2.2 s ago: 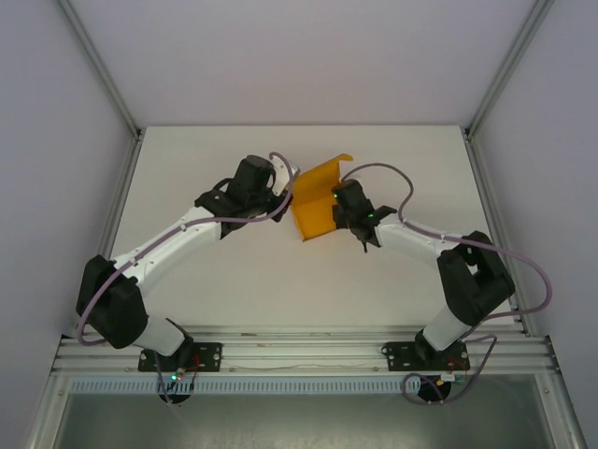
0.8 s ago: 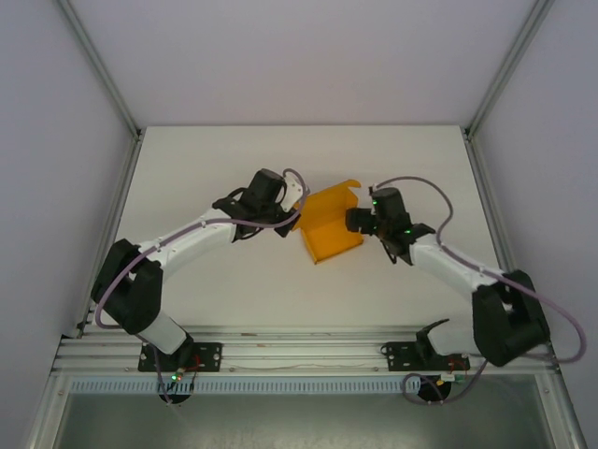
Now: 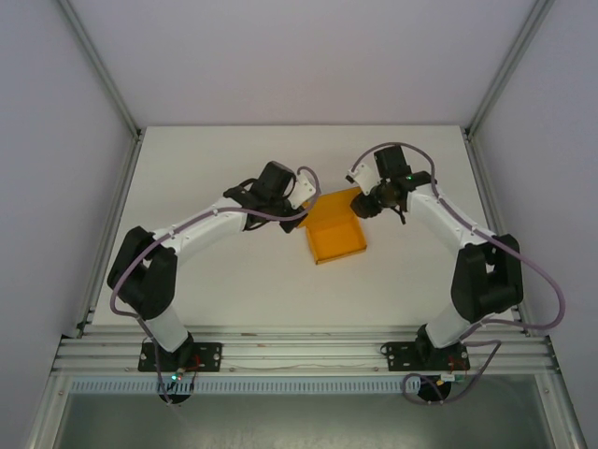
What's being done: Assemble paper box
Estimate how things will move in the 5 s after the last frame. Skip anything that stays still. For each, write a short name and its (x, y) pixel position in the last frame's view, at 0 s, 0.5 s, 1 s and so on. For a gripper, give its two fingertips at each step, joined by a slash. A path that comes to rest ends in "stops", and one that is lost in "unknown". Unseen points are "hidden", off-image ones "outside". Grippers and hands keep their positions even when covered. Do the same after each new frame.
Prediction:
orange paper box: (335, 224) (333, 222) (331, 218) (330, 217) (328, 225) (321, 232) (313, 233) (306, 231) (306, 228) (310, 227) (313, 225)
robot's left gripper: (308, 213)/(308, 214) (308, 205)/(308, 206) (309, 196)/(310, 196) (313, 200)/(314, 200) (315, 214)/(316, 214) (299, 227)/(322, 228) (269, 214)/(298, 207) (271, 224)/(295, 215) (284, 227)/(296, 222) (290, 227)/(297, 224) (292, 224)/(293, 223)
robot's right gripper: (352, 205)/(359, 195) (355, 201)/(356, 200) (348, 202)/(349, 202) (349, 206)/(350, 206) (351, 221)/(352, 220) (343, 225)/(343, 225) (336, 225)/(336, 225) (326, 227)/(327, 226) (329, 243)/(338, 236) (335, 239)/(366, 226) (336, 218)/(363, 218)

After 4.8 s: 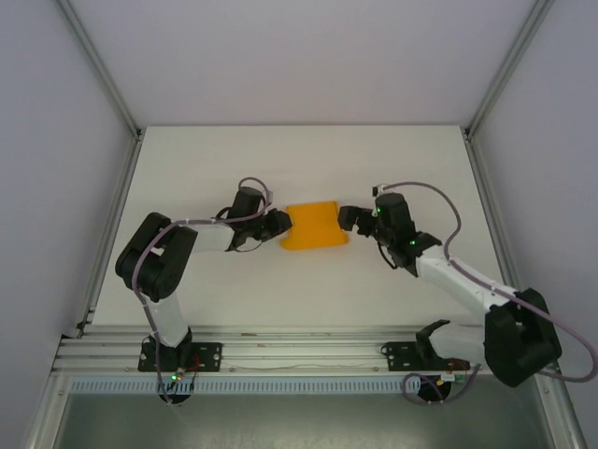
orange paper box: (313, 225) (314, 225) (315, 222) (322, 210) (328, 205) (325, 214) (321, 231) (318, 240) stops
robot's left gripper: (291, 225)/(295, 223) (291, 224)/(292, 223) (293, 223)/(295, 222) (285, 198)/(307, 206) (304, 202)/(317, 236) (309, 206)/(314, 221) (304, 214)/(309, 229) (299, 237)/(303, 249) stops
robot's right gripper: (340, 215)/(370, 210) (327, 223)/(350, 226) (318, 216)/(326, 219) (325, 202)/(331, 205) (337, 193)/(343, 203) (336, 197)/(340, 210) (362, 177)/(385, 191) (348, 217)/(369, 196) (340, 219)/(349, 207) (340, 220)/(343, 215) (338, 217)/(339, 216)

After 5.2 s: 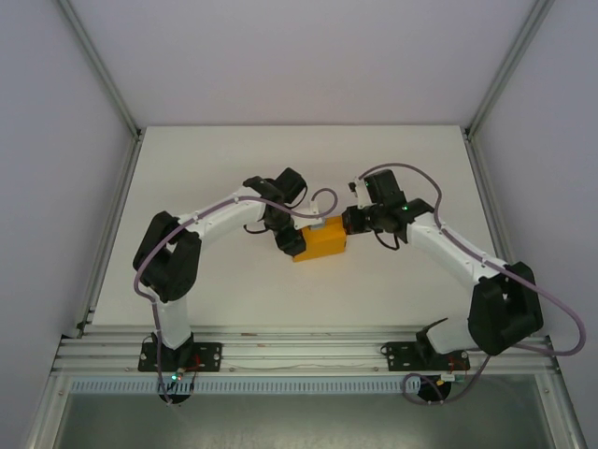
orange paper box: (319, 239) (318, 239) (314, 243) (312, 245) (312, 245) stops
robot's left gripper: (300, 240)/(304, 251) (300, 240)/(304, 251) (298, 220)/(311, 246) (279, 222)/(297, 240) (279, 233)/(289, 240) (285, 237)/(285, 237) (285, 243)/(286, 243) (283, 242)/(288, 242) (281, 241)/(289, 242) (281, 236)/(283, 236) (283, 237)/(284, 237)
robot's right gripper: (340, 219)/(340, 219) (340, 219)/(340, 219) (338, 223)/(338, 223) (335, 227)/(335, 227) (335, 228)/(335, 228) (335, 229)/(336, 229) (333, 233)/(333, 233) stops

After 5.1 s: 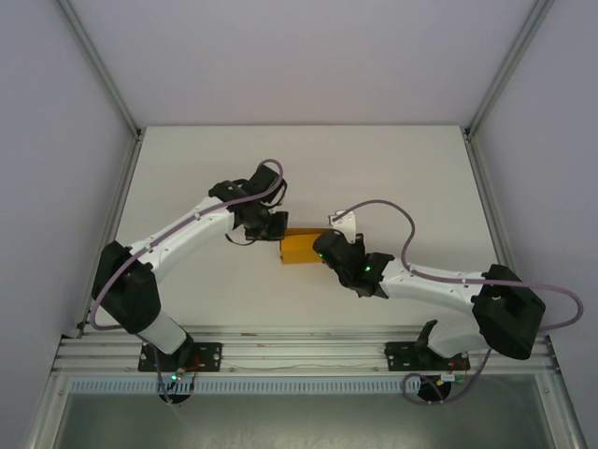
robot's left gripper: (284, 237)/(284, 237) (283, 231)/(284, 231) (273, 233)/(283, 234) (282, 234)/(282, 234) (282, 234)/(283, 234) (283, 232)/(284, 232) (284, 228)/(284, 228) (279, 231)/(280, 231) (275, 228)/(276, 228) (282, 232)/(283, 232) (263, 233)/(283, 236)

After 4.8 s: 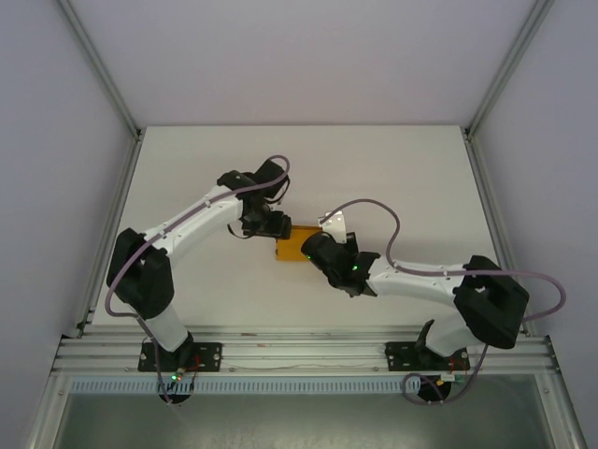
robot's left gripper: (266, 233)/(287, 236) (265, 231)/(281, 234) (273, 229)/(279, 231) (280, 230)/(280, 230) (276, 237)/(277, 237) (280, 234)/(281, 234) (280, 240)/(281, 240) (281, 248)/(285, 248) (270, 230)/(292, 230) (260, 225)/(283, 223) (263, 230)/(283, 228)
robot's right gripper: (328, 234)/(328, 234) (326, 237)/(327, 237) (326, 238)/(326, 237) (328, 235)/(328, 235) (323, 237)/(324, 237) (325, 237)/(325, 237) (325, 236)/(326, 236) (326, 240)/(326, 240) (321, 243)/(330, 238) (322, 240)/(343, 229) (320, 216)/(347, 210)

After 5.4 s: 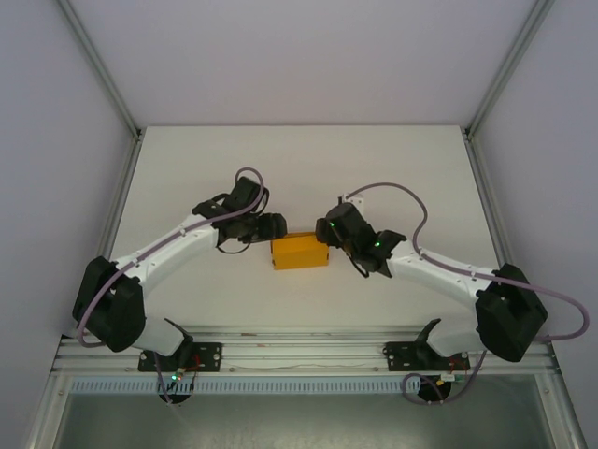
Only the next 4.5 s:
orange paper box: (300, 251) (302, 252) (303, 253) (302, 254) (301, 255) (301, 255) (301, 255) (300, 254) (302, 246) (310, 231)
robot's left gripper: (267, 233)/(286, 231) (274, 243)/(284, 241) (276, 246)/(281, 245) (275, 244)/(277, 245) (245, 219)/(276, 218) (230, 216)/(262, 212) (232, 229)/(263, 226) (221, 235)/(254, 230) (215, 239)/(247, 234) (211, 239)/(242, 231)
robot's right gripper: (319, 228)/(341, 224) (323, 239)/(336, 238) (324, 240)/(329, 240) (323, 239)/(329, 238) (311, 218)/(340, 207) (293, 242)/(299, 207) (304, 260)/(292, 230) (302, 271)/(290, 246) (295, 255)/(290, 241) (304, 229)/(302, 216)

